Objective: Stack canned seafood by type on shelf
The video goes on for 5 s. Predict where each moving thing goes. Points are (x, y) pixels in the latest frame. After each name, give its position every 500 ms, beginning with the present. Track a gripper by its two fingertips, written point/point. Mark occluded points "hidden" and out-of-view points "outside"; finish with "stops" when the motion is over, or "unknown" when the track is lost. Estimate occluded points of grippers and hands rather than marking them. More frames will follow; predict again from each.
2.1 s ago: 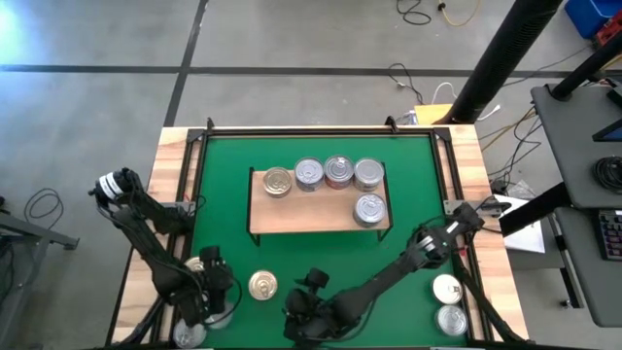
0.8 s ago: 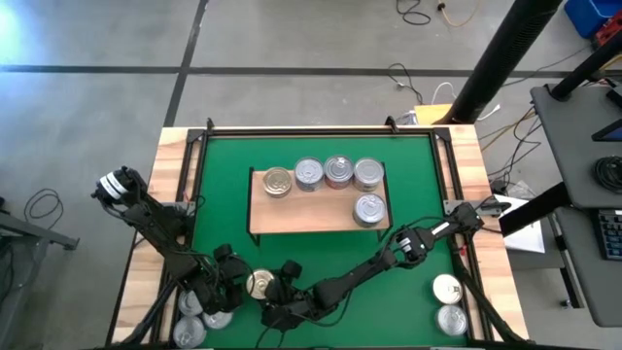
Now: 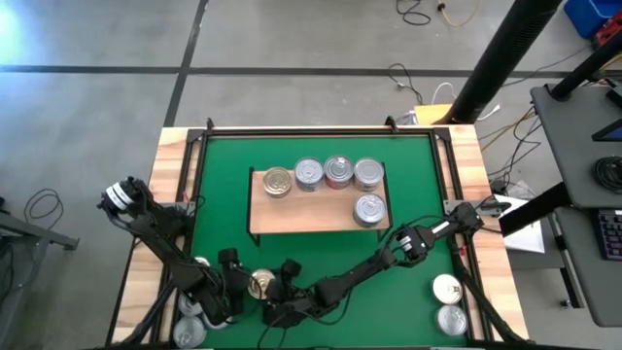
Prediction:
gold pull-tab can: (262, 284) (261, 284) (253, 293) (258, 240) (263, 188) (274, 176) (275, 174) (273, 177) (271, 183) stops
robot's left gripper: (255, 269)/(257, 283) (254, 271)/(255, 283) (226, 270)/(227, 283) (227, 243)/(230, 257) (218, 192)/(221, 201) (228, 170)/(230, 176) (247, 164)/(248, 169) (247, 158)/(248, 163) (248, 158)/(249, 163) (261, 166)/(262, 171) (269, 175)/(269, 180)
robot's right gripper: (255, 288)/(266, 264) (255, 285)/(266, 263) (247, 305)/(257, 278) (247, 260)/(267, 236) (251, 193)/(274, 175) (265, 183)/(287, 168) (265, 181)/(287, 167) (264, 185)/(284, 169) (261, 196)/(280, 178) stops

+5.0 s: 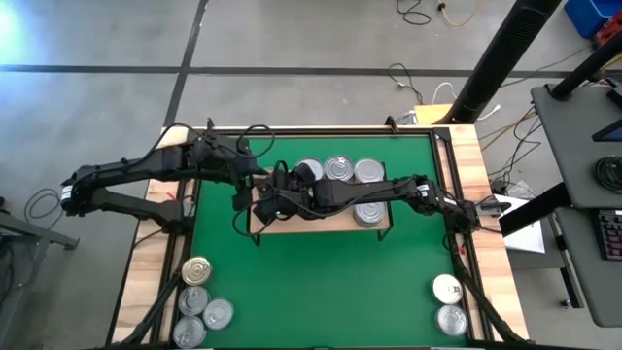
robot's left gripper: (269, 175)/(269, 180) (268, 183)/(268, 183) (267, 183)/(267, 183) (267, 180)/(267, 180) (266, 176)/(266, 176) (267, 176)/(267, 176) (269, 161)/(269, 161) (235, 208)/(235, 208) (219, 309)/(219, 309) (217, 346)/(217, 346) outside
robot's right gripper: (261, 198)/(281, 179) (263, 199)/(281, 179) (262, 203)/(280, 183) (266, 208)/(280, 185) (268, 221)/(283, 198) (267, 226)/(282, 203) (267, 243)/(283, 218) (286, 275)/(301, 250) (331, 297)/(339, 284) (384, 309)/(385, 308) (427, 290)/(427, 289)

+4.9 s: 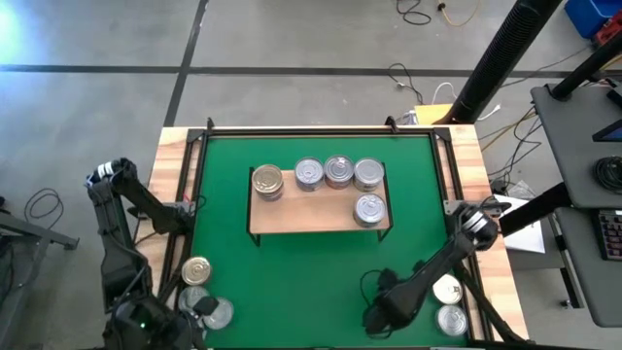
gold pull-tab can: (447, 289) (447, 289) hidden hidden hidden hidden (326, 310) (326, 310) (326, 310) (327, 311) (333, 314)
robot's left gripper: outside outside (217, 348)/(217, 348) (220, 336)/(220, 336) (222, 329)/(222, 329) (230, 314)/(228, 321) (240, 309)/(237, 330) (261, 303)/(260, 323) (283, 300)/(283, 318) (297, 297)/(300, 315) (321, 304)/(321, 321)
robot's right gripper: (419, 297)/(419, 297) (454, 273)/(455, 273) (457, 291)/(457, 290) (418, 317)/(418, 317) (363, 309)/(363, 309) (353, 320)/(354, 319) (347, 335)/(357, 312) (348, 331)/(359, 305) (353, 334)/(358, 307) (339, 329)/(345, 302) (334, 329)/(338, 302)

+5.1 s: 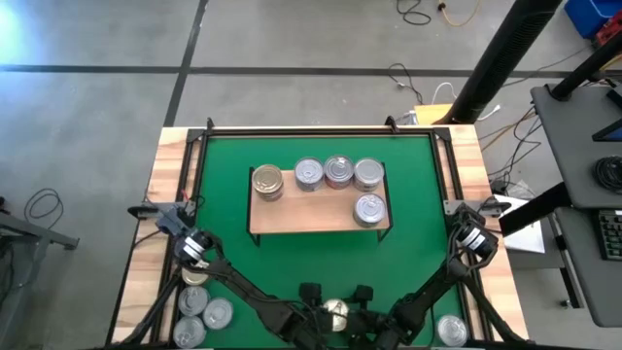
gold pull-tab can: (334, 315) (336, 319) (337, 318) (336, 316) (335, 316) (333, 313) (329, 310) (310, 306) (290, 251) (299, 237) (307, 222)
robot's left gripper: (324, 306)/(324, 322) (328, 311)/(325, 326) (326, 304)/(322, 319) (326, 304)/(322, 320) (328, 303)/(323, 318) (325, 299)/(321, 315) (302, 282)/(300, 296) (267, 273)/(268, 290) (260, 247)/(260, 267) (281, 227)/(281, 240) (281, 223)/(281, 227)
robot's right gripper: (334, 330)/(337, 303) (330, 331)/(333, 304) (331, 328)/(335, 301) (327, 326)/(332, 298) (325, 324)/(330, 299) (325, 325)/(330, 301) (325, 327)/(330, 302) (308, 322)/(312, 294) (287, 268)/(295, 241) (293, 246)/(303, 222) (304, 232)/(316, 209)

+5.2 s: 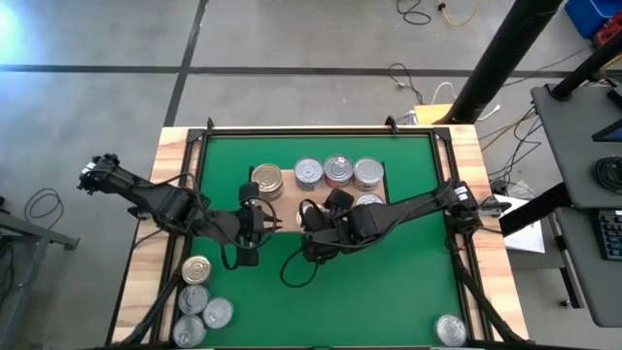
robot's left gripper: (282, 222)/(282, 225) (295, 218)/(296, 221) (300, 216)/(300, 219) (303, 215)/(303, 218) (311, 216)/(311, 219) (308, 212)/(309, 215) (310, 218)/(311, 221) (307, 218)/(307, 220) stops

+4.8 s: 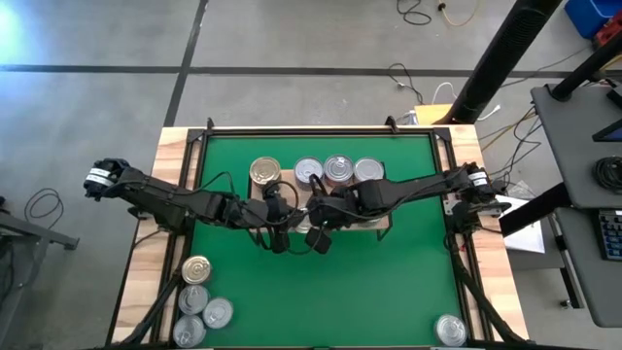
gold pull-tab can: (308, 220) (306, 220) (305, 220) (305, 220) hidden hidden (335, 208) stops
gold pull-tab can: (196, 270) (196, 270) (196, 270) (196, 270) (196, 270) (196, 270) hidden hidden hidden (327, 329) (330, 328)
silver can: (218, 313) (218, 313) (218, 313) (218, 313) (218, 313) (218, 313) (218, 313) (218, 313) (218, 313) (228, 320) (230, 322)
robot's left gripper: (303, 215)/(304, 217) (306, 211)/(307, 213) (278, 196)/(279, 199) (245, 201)/(246, 204) (239, 223)/(240, 226) (241, 242)/(241, 245) (217, 294)/(217, 297) (197, 269)/(197, 271) (192, 264)/(192, 266) (249, 275)/(250, 277) (246, 276)/(246, 279)
robot's right gripper: (308, 234)/(321, 211) (301, 227)/(313, 205) (305, 219)/(309, 212) (301, 220)/(301, 219) (322, 218)/(322, 218) (330, 209)/(330, 209) (324, 218)/(324, 218) (323, 221)/(323, 221) (327, 235)/(327, 235) (327, 242)/(327, 242) (338, 302)/(338, 302)

